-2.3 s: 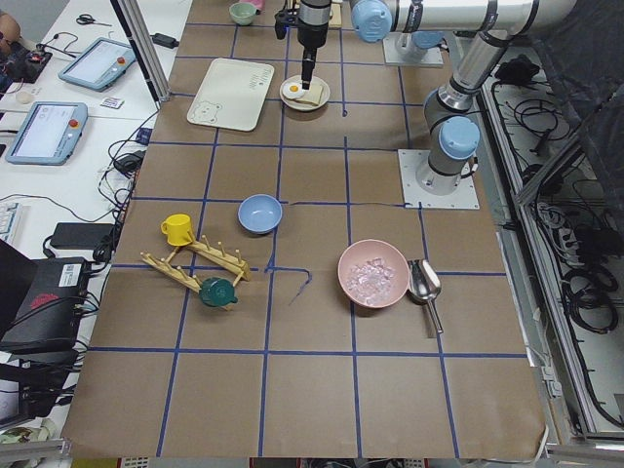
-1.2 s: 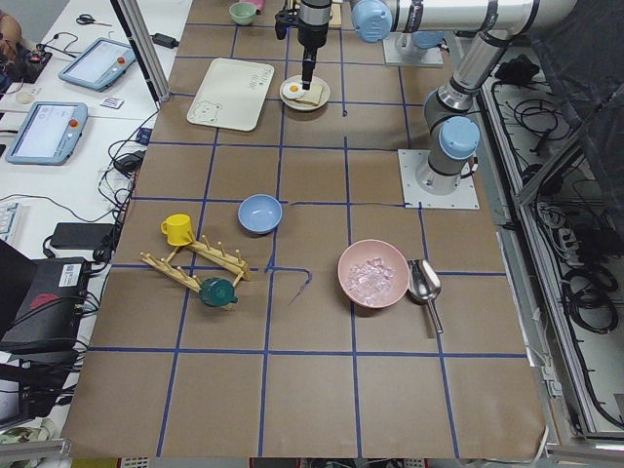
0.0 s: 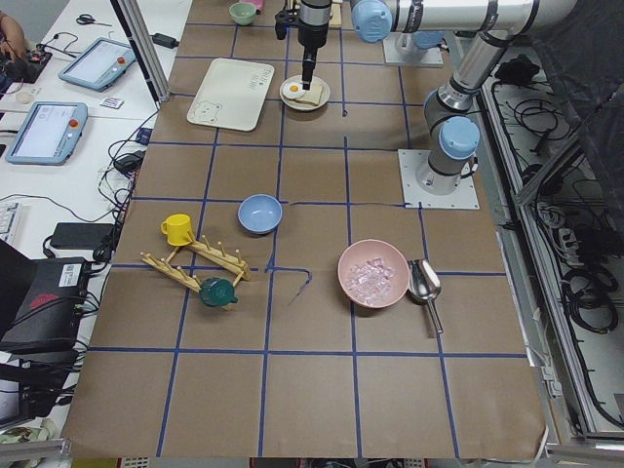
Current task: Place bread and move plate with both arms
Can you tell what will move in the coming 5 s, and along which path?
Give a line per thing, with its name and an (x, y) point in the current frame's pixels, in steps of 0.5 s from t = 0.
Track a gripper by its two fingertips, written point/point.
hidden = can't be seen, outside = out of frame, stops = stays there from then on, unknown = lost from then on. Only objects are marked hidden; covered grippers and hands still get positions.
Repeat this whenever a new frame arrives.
robot's right gripper: outside outside outside outside outside outside outside (300, 6)/outside (311, 17)/(307, 4) (317, 18)/(313, 8) (317, 17)/(315, 12)

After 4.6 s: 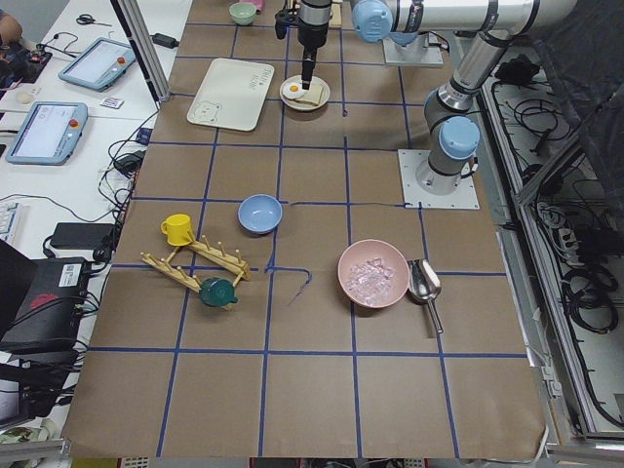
robot's right gripper: (318, 17)/(314, 8) (317, 17)/(314, 12) (317, 19)/(315, 14) (319, 22)/(316, 17) (317, 19)/(317, 18) (315, 14)/(315, 13) outside outside (288, 38)/(288, 37) (297, 73)/(297, 72) (300, 82)/(300, 82)

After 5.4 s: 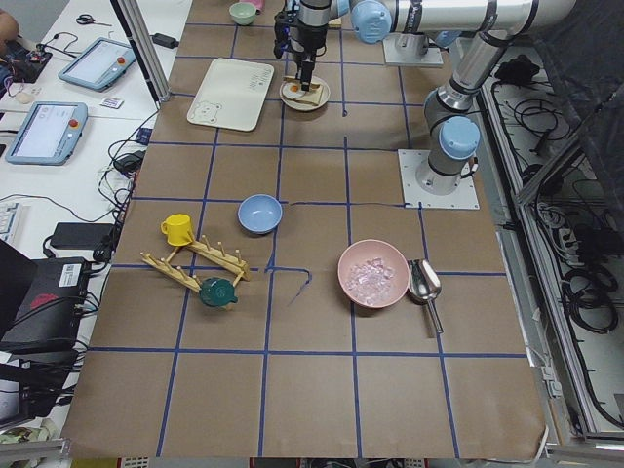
round cream plate: (304, 94) (304, 94) (304, 94) (304, 94) (304, 94) (304, 94) (304, 94) (304, 93) (304, 91) (304, 89) (289, 86)
robot's left gripper: (306, 93)/(308, 74) (305, 96)/(307, 77) (306, 100)/(307, 81) (302, 110)/(302, 89) (293, 109)/(294, 90) (286, 115)/(289, 101) (286, 118)/(290, 104) (291, 120)/(295, 108) (293, 116)/(296, 107) (295, 108)/(295, 107) (289, 97)/(289, 96)
robot's right gripper: (300, 85)/(300, 84) (294, 86)/(297, 77) (288, 35)/(291, 20) outside outside outside outside outside stops

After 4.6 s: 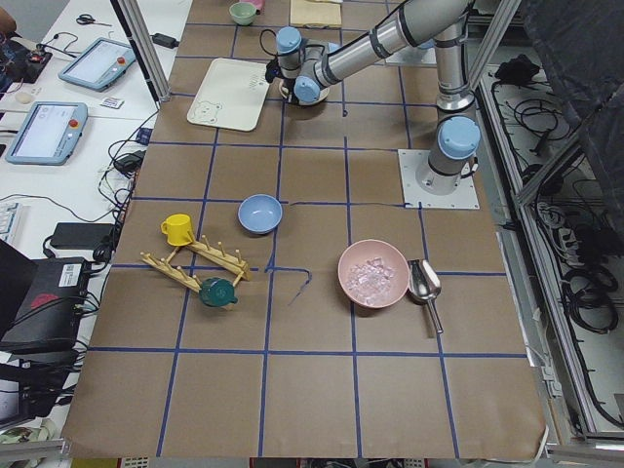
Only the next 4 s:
round cream plate: (304, 89) (284, 84) (263, 80) (244, 77) (239, 83) (235, 87) stops
robot's left gripper: (294, 105)/(294, 104) (285, 94)/(286, 93) (261, 89)/(261, 88) (237, 93)/(237, 92) (231, 101)/(231, 100) (227, 103)/(228, 98) (224, 104)/(226, 84) (238, 95)/(240, 76) (267, 84)/(267, 65)

